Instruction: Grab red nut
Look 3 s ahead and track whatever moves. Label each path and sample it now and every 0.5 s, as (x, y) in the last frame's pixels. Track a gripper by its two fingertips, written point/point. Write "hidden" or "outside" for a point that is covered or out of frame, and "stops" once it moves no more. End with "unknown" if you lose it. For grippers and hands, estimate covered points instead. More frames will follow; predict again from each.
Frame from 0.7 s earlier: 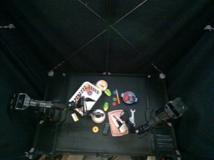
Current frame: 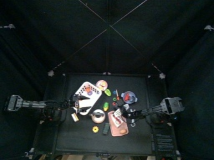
right gripper: (113, 105)/(121, 99) (112, 100)/(120, 95) stops

